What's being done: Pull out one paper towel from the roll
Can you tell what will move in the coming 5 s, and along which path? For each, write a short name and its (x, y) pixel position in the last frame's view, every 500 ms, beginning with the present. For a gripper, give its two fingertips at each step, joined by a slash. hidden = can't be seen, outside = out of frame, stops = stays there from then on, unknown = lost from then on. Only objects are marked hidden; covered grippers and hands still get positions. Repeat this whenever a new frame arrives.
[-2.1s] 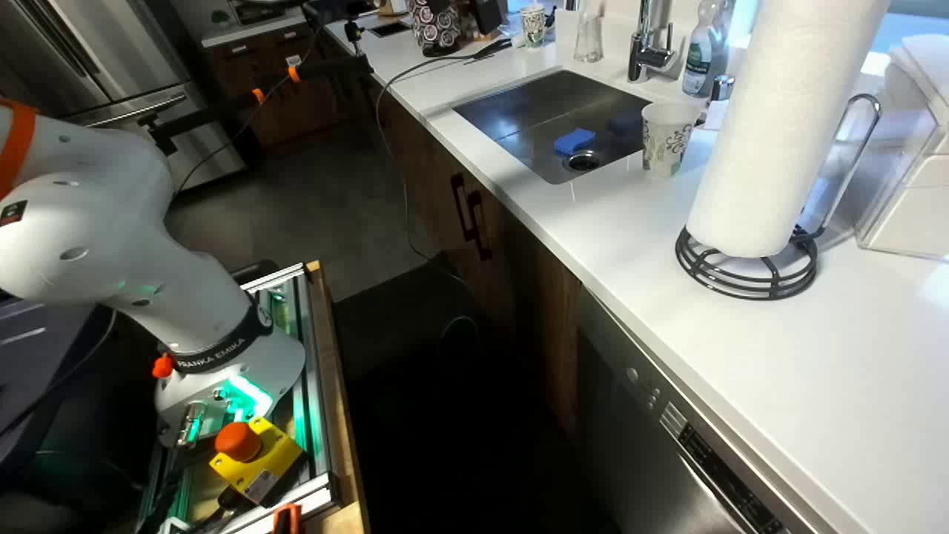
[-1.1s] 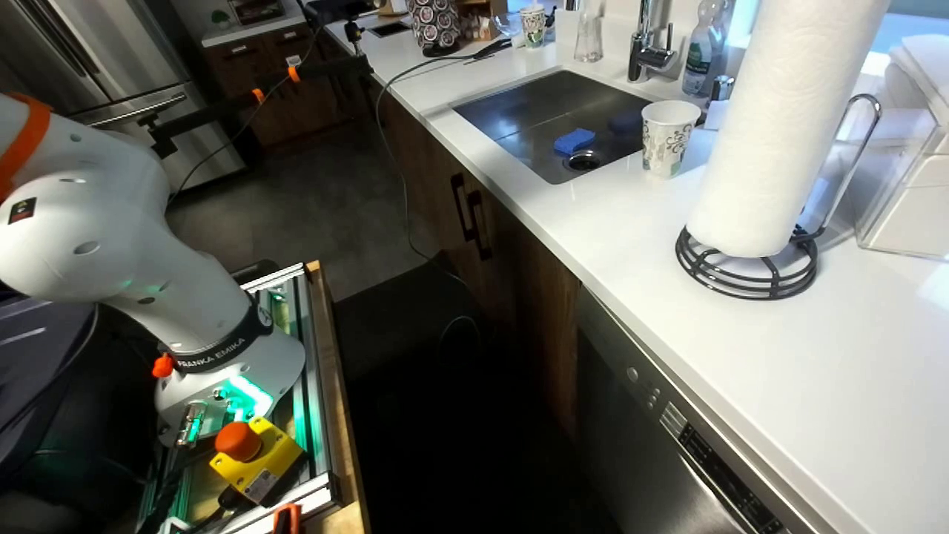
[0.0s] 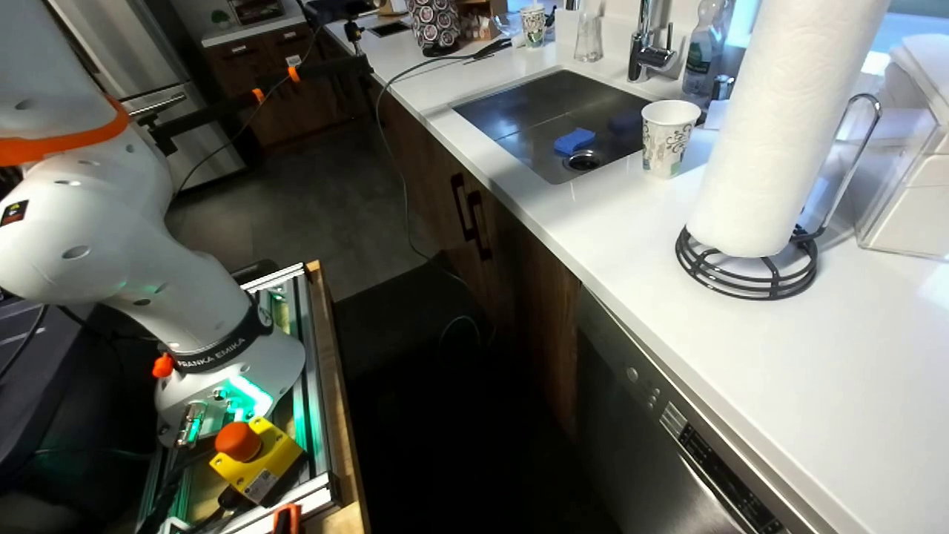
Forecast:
white paper towel sheet: (771, 116) (771, 116) (771, 116) (771, 116) (771, 116) (770, 116) (754, 125) (726, 146) (717, 155) (713, 157) (708, 158)
gripper: outside outside/(680, 1) outside outside/(735, 16) (805, 5)/(764, 24) (771, 19)/(770, 20) (718, 28)/(717, 28) (679, 70)/(678, 70) (662, 82)/(661, 83) (648, 89)/(646, 90) (675, 16)/(631, 34)

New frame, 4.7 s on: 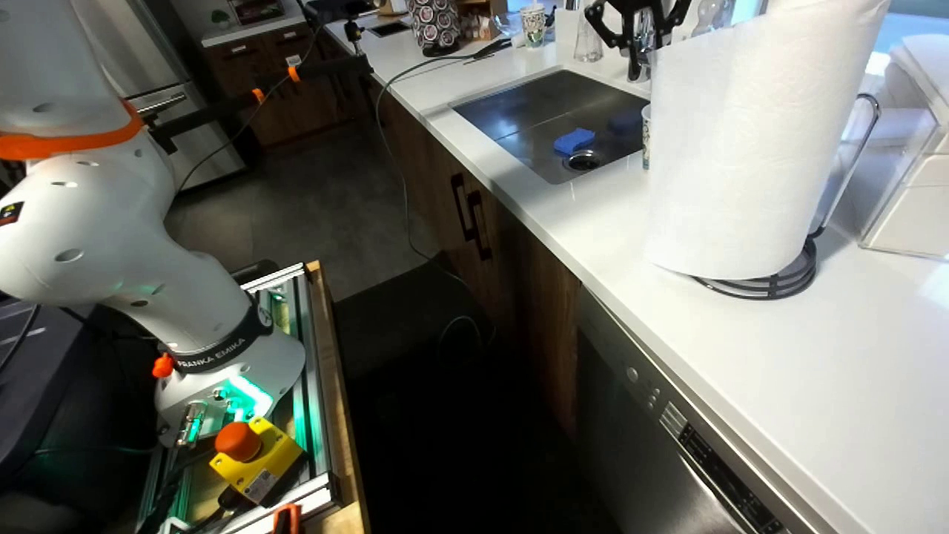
gripper: (659, 68)/(638, 74) outside/(618, 8) outside/(629, 4) outside/(628, 9) (703, 8)/(649, 25) (635, 21)/(613, 26) (620, 19)/(611, 18) (600, 31)/(610, 15) (637, 30)/(669, 4) (698, 25)/outside (705, 21)/outside

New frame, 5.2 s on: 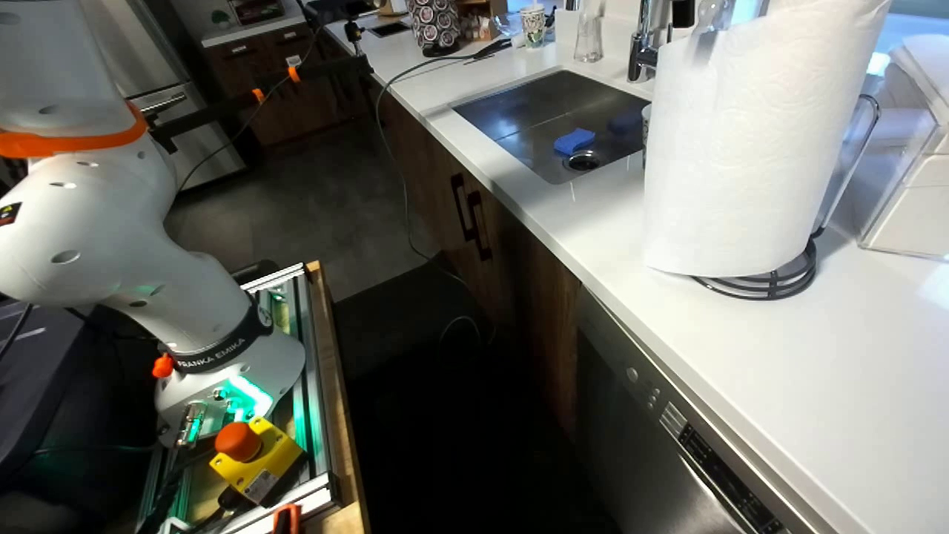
white paper towel sheet: (712, 157) (712, 157) (712, 157) (712, 157) (699, 163) (664, 178) stops
gripper: (689, 27)/outside (672, 49)/(729, 31) (696, 60)/(744, 41) (720, 61)/(751, 47) (727, 66)/(727, 66) (702, 100)/(703, 100) (712, 101)/(712, 101) (716, 91)/(726, 86) (703, 92)/(733, 75) (697, 101)/(720, 88) (707, 96)/(708, 95)

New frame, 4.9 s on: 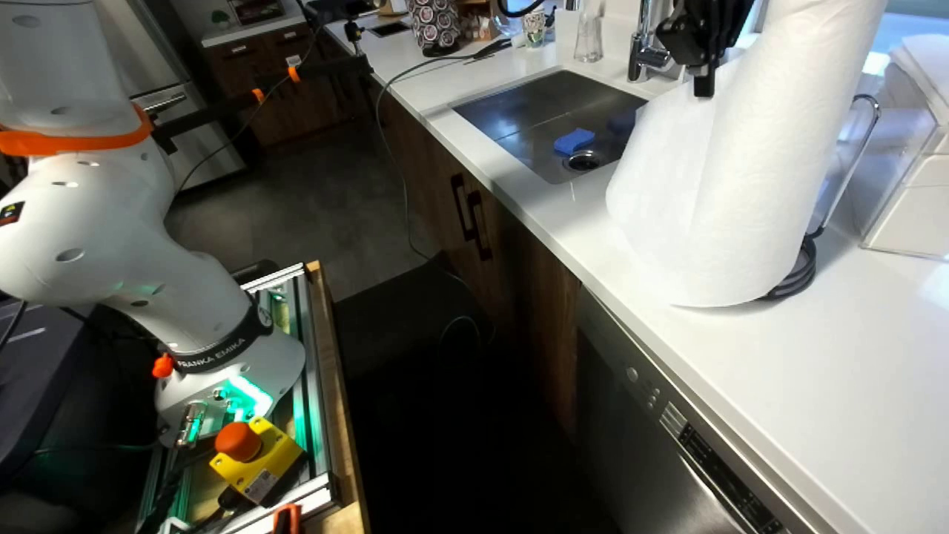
white paper towel sheet: (663, 178) (674, 174) (690, 156) (703, 136) (718, 125) (714, 142) (685, 185) (655, 207) (630, 216) (619, 225) (618, 230)
gripper: (707, 97)/(708, 96) (704, 93)/(704, 93) (725, 68)/(725, 68) (752, 47)/(753, 46) (781, 44)/(781, 43) (772, 64)/(772, 63) (731, 120)/(731, 119) (700, 159)/(700, 158) (658, 194)/(658, 193) (635, 210)/(635, 209) (630, 225)/(630, 225)

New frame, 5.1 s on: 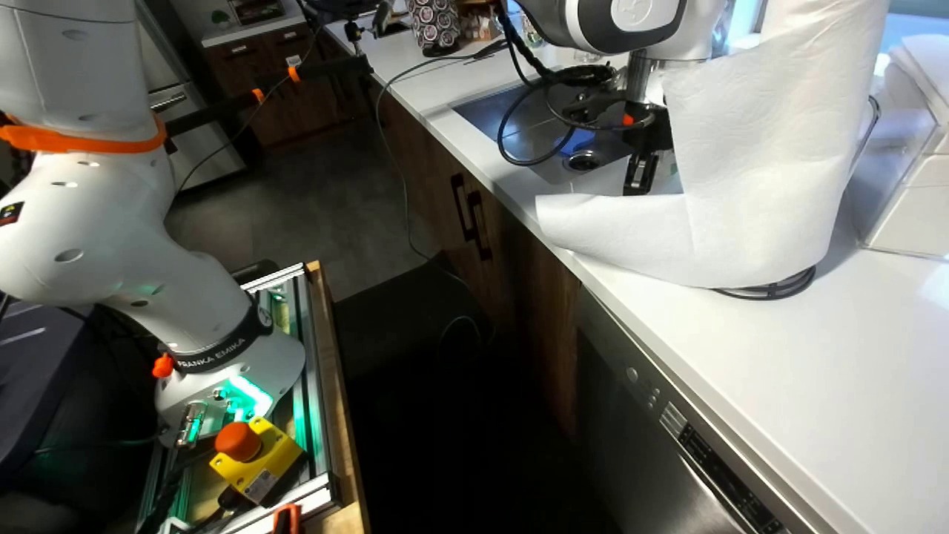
white paper towel sheet: (618, 231) (617, 231) (598, 230) (585, 235) (572, 239) (554, 238) (530, 230) (518, 212) (523, 167) (531, 122) (539, 112)
gripper: (628, 227)/(628, 227) (623, 225)/(623, 225) (587, 214)/(587, 214) (559, 202)/(559, 201) (535, 194)/(534, 194) (514, 186)/(514, 185) (492, 173)/(491, 173) (492, 157)/(492, 157) (517, 88)/(517, 88) (539, 27)/(539, 26) (532, 16)/(531, 15)

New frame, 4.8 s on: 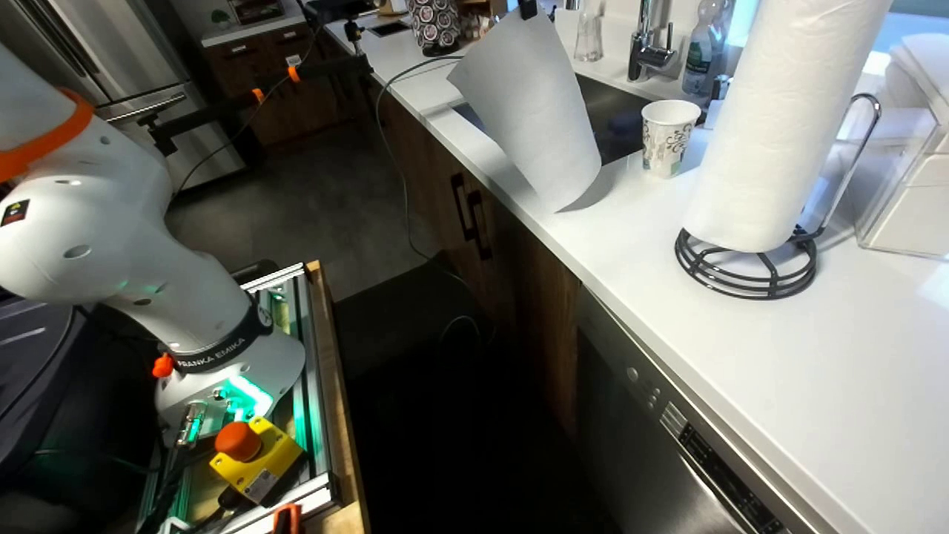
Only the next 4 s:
white paper towel sheet: (532, 108) (550, 117) (581, 151) (597, 185) (611, 206) (615, 219) (609, 225) stops
gripper: (530, 18)/(530, 18) (552, 35)/(551, 34) (608, 101)/(608, 100) (636, 179)/(636, 179) (664, 224)/(664, 223) (669, 239)/(674, 232) (656, 223)/(673, 199) (638, 191)/(654, 157) (608, 153)/(598, 121)

